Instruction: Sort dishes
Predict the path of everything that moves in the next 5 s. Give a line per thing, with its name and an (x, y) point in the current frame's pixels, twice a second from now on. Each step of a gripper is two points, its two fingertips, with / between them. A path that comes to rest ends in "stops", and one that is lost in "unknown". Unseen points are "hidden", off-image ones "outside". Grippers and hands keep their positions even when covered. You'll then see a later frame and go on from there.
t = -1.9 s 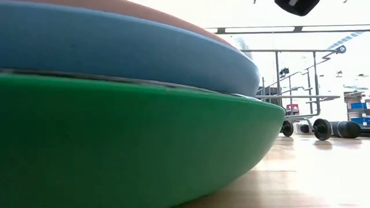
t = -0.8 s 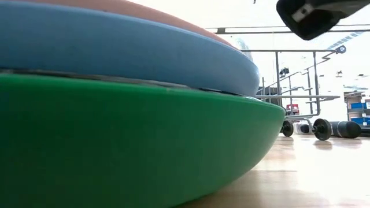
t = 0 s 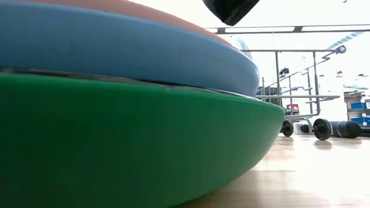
blue plate: (119, 58) (119, 58) (119, 58) (120, 60) (122, 70) (123, 79) (116, 73) (111, 74) (112, 79) (111, 73) (111, 73)
robot's left gripper: outside outside outside outside outside outside outside outside outside outside (6, 22)/(24, 13)
robot's right gripper: outside outside outside/(86, 10) (65, 3)/(94, 47) (60, 34)/(93, 69) (73, 46)/(98, 66) outside/(87, 33) (90, 48)/(104, 69) (96, 53)/(97, 54) outside/(115, 43) outside/(162, 25)

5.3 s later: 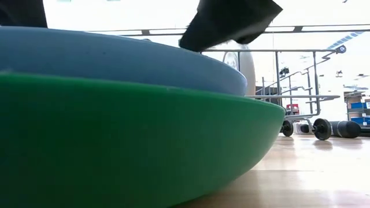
blue plate: (111, 73) (111, 73) (111, 73) (111, 73) (111, 73) (111, 73) (111, 73) (111, 73) (111, 73) (115, 68) (114, 66)
robot's left gripper: (30, 31)/(44, 27) (53, 39)/(59, 40) (66, 5)/outside (50, 74)/(61, 65) (48, 97)/(58, 93) (50, 89)/(57, 86) (54, 70)/(55, 69) (66, 54)/(67, 53) (62, 80)/(68, 79) (64, 88)/(65, 88) (66, 82)/(66, 82)
robot's right gripper: outside/(189, 40) (264, 26)/(227, 63) (312, 6)/(274, 40) outside/(293, 38) outside/(292, 42) outside/(291, 40) outside/(291, 39) outside/(289, 39) outside/(289, 38) outside/(289, 38) outside/(286, 39)

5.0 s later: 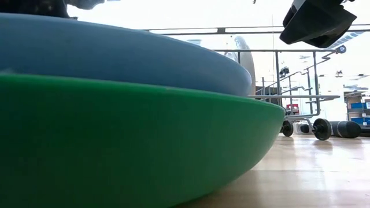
pink plate: hidden (132, 45) (163, 25) (193, 5) hidden hidden hidden (230, 2) (225, 19) (229, 26) (238, 40)
robot's left gripper: (66, 82)/(66, 82) (93, 18)/(93, 18) (104, 4)/(104, 4) outside outside outside outside outside outside outside outside
robot's right gripper: outside/(286, 39) (285, 5)/(268, 40) outside/(242, 25) outside/(235, 19) outside outside outside outside (231, 14)/(232, 15) (237, 23)/(238, 23) (241, 37)/(242, 37)

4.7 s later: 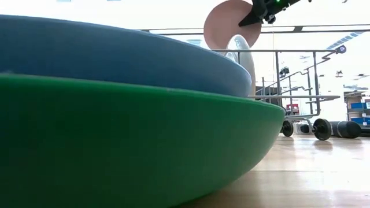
pink plate: (232, 27) (242, 49) (240, 49) (233, 55) (225, 61) (224, 69) (223, 75) hidden hidden hidden hidden
robot's left gripper: outside outside outside (140, 0)/outside (138, 4)/(140, 1) stops
robot's right gripper: (238, 25)/(239, 25) (247, 46)/(248, 46) (246, 46)/(247, 46) (235, 45)/(235, 45) (230, 59)/(230, 59) (228, 68)/(229, 68) (231, 74)/(231, 75) (231, 75)/(231, 75) (231, 77)/(231, 77) stops

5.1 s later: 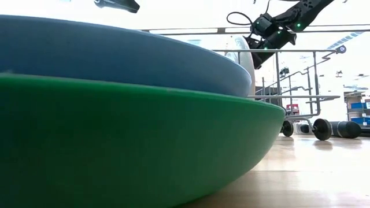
robot's left gripper: (138, 5)/(140, 2) (138, 5)/(140, 2) (138, 5)/(140, 2) (140, 1)/outside outside outside outside outside outside outside outside
robot's right gripper: (231, 77)/(232, 78) (232, 73)/(233, 74) (234, 63)/(237, 64) (246, 39)/(248, 43) outside/(246, 10) outside (295, 4)/(284, 25) (288, 16)/(282, 44) (255, 47)/(259, 76) (214, 68)/(226, 91) (205, 71)/(218, 91)

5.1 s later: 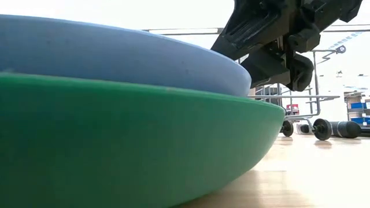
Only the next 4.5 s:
blue plate: (114, 66) (114, 66) (114, 66) (114, 66) (114, 66) (114, 66) (121, 61) (134, 49) (146, 35) (156, 24)
green bowl: (124, 139) (124, 139) (124, 139) (124, 139) (124, 139) (124, 139) (124, 139) (126, 138) (130, 138) (133, 138)
robot's right gripper: (204, 71)/(218, 91) (205, 70)/(218, 89) (211, 81)/(219, 88) (213, 76)/(224, 88) (212, 82)/(226, 99) (204, 96)/(221, 114) (205, 101)/(215, 111) (208, 102)/(208, 102) (199, 76)/(199, 76) (197, 21)/(197, 21)

